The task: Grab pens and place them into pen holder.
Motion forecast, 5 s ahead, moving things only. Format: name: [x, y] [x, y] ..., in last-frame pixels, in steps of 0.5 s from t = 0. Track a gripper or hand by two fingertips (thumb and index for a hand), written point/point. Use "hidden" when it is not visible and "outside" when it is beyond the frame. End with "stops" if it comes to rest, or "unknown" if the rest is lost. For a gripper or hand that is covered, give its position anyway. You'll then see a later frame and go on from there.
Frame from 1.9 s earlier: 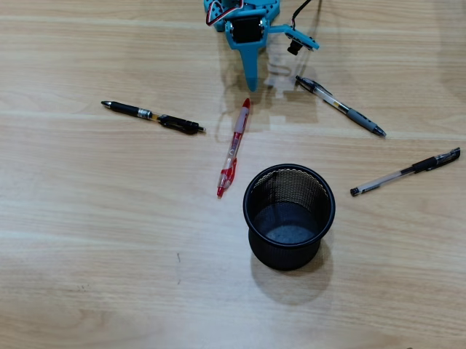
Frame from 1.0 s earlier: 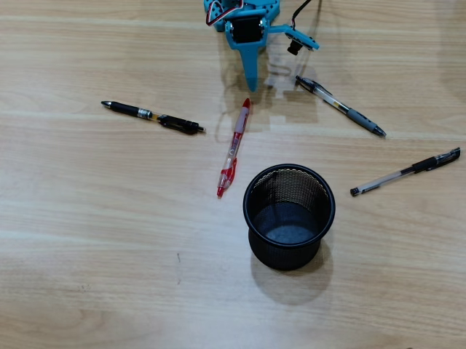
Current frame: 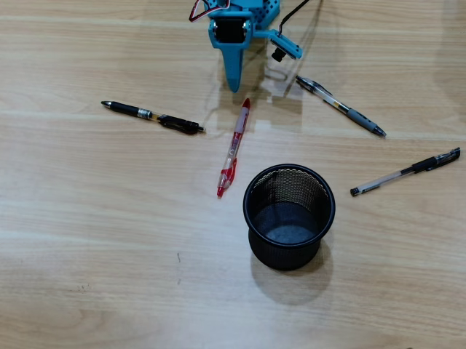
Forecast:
black retractable pen: [154, 117] [154, 117] [154, 117] [154, 117] [154, 117] [154, 117] [154, 117] [155, 116] [156, 113] [158, 109] [158, 105]
blue robot gripper: [234, 92]/[235, 89] [231, 85]/[232, 83] [216, 74]/[218, 72] [194, 60]/[198, 59] [172, 46]/[177, 46] [156, 53]/[162, 52] [143, 71]/[150, 67] [140, 89]/[147, 82] [142, 107]/[149, 96] [140, 122]/[149, 101] [144, 117]/[151, 98]
human hand: outside outside outside outside outside outside outside outside outside [451, 106]/[451, 87] [458, 99]/[453, 84]

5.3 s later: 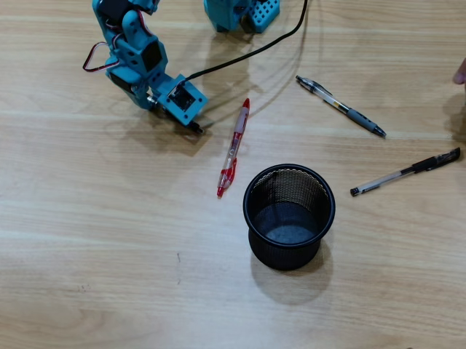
black retractable pen: [158, 104] [175, 75] [193, 46] [264, 35] [329, 111] [307, 174] [299, 202] [299, 221] [299, 225] stops
blue robot gripper: [149, 109]/[154, 98] [161, 78]/[173, 69] [173, 47]/[192, 40] [243, 52]/[262, 52] [309, 133]/[327, 131] [290, 186]/[311, 175] [268, 159]/[284, 151] [250, 115]/[258, 114] [236, 83]/[244, 83] [232, 97]/[248, 97] [223, 133]/[251, 133]

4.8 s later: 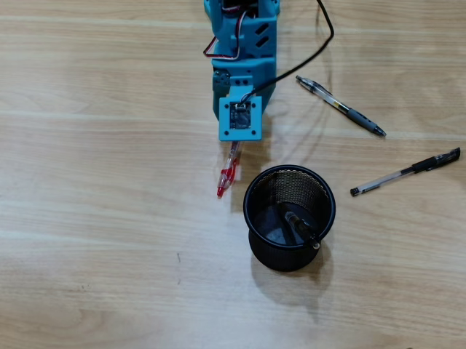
black retractable pen: [299, 225] [299, 225] [299, 225] [299, 225] [299, 225] [299, 225] [299, 225] [301, 222] [311, 211] [302, 225] [302, 225]
red pen: [234, 148] [234, 148] [242, 147] [216, 122] [191, 41] [250, 77] [299, 123] [302, 197] [281, 227] stops
blue robot gripper: [225, 132]/[250, 131] [221, 135]/[251, 135] [236, 135]/[248, 135] [213, 119]/[225, 121] [194, 52]/[212, 52] [245, 98]/[264, 94] [289, 147]/[307, 140] [294, 198]/[314, 190] [289, 196]/[314, 190] [294, 162]/[318, 158] [312, 138]/[334, 128]

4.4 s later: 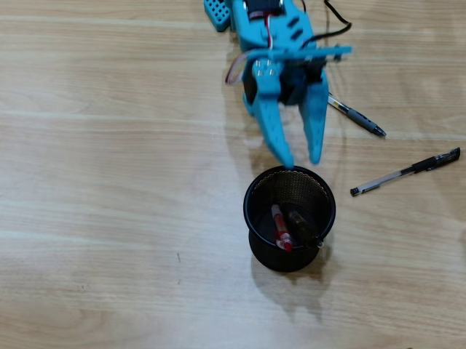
pen with grey grip: [341, 106] [341, 106] [341, 106] [341, 106] [341, 106] [341, 106] [345, 102] [352, 101] [314, 70] [297, 92] [290, 129]
blue robot gripper: [290, 167]/[315, 164] [308, 143]/[331, 134] [327, 119]/[346, 103] [346, 95]/[361, 73] [333, 111]/[351, 90] [329, 119]/[347, 97] [339, 110]/[349, 98] [346, 107]/[354, 100] [303, 76]/[318, 70] [287, 99]/[304, 94] [280, 138]/[297, 134]

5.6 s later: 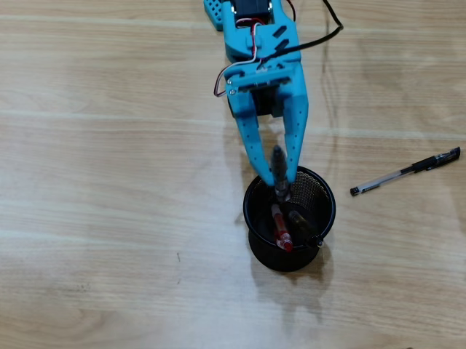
pen with grey grip: [280, 174] [275, 191] [270, 208] [267, 222] stops
clear pen with black cap: [406, 172] [406, 172] [406, 172] [406, 172] [406, 172] [406, 172] [407, 166] [409, 152] [411, 137] [380, 111] [334, 83]
blue robot gripper: [272, 185]/[290, 182] [291, 158]/[305, 155] [311, 131]/[319, 129] [336, 112]/[341, 109] [385, 134]/[386, 128] [414, 164]/[414, 151] [420, 170]/[418, 154] [425, 157]/[423, 145] [429, 145]/[428, 135] [395, 121]/[397, 113] [340, 91]/[350, 84]

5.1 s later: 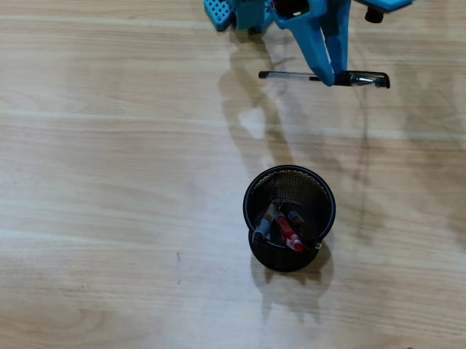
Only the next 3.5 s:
clear pen with black cap: [325, 78] [364, 94] [318, 172] [287, 208] [274, 236] stops
blue robot gripper: [330, 85]/[341, 79] [359, 99]/[376, 92] [308, 180]/[327, 175] [280, 198]/[302, 193] [273, 169]/[295, 166] [272, 100]/[278, 102] [250, 103]/[253, 100] [245, 95]/[247, 92]

